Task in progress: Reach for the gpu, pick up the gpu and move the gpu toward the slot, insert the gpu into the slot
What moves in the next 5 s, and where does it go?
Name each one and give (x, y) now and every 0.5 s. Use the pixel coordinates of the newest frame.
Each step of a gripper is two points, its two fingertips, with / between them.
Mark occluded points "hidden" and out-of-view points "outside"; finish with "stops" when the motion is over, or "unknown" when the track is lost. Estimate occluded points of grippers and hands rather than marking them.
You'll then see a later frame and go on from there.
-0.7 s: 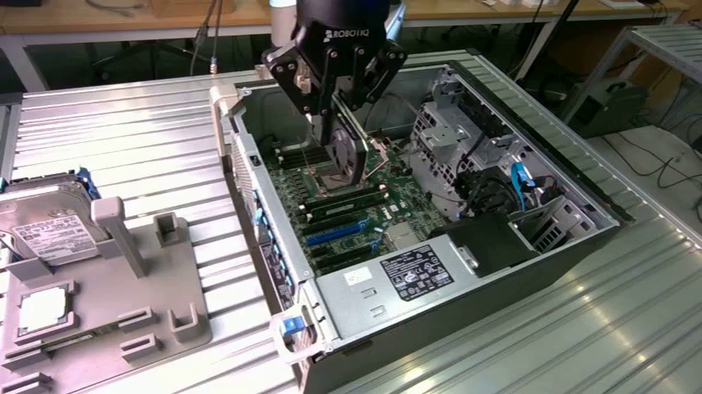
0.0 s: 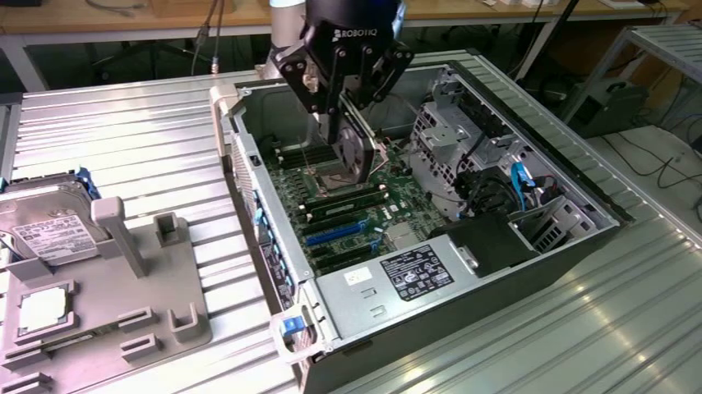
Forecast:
graphics card with fan: (340, 127) (346, 126) (352, 124) (359, 123) (366, 121) (373, 120) (381, 119) (385, 118) (387, 118) stops
gripper: (347, 136)/(331, 139) (352, 135)/(336, 138) (358, 134)/(342, 137) (364, 133)/(348, 136) (370, 132)/(354, 135) (376, 130)/(361, 133) (384, 129)/(369, 132) (390, 128)/(375, 131) stops

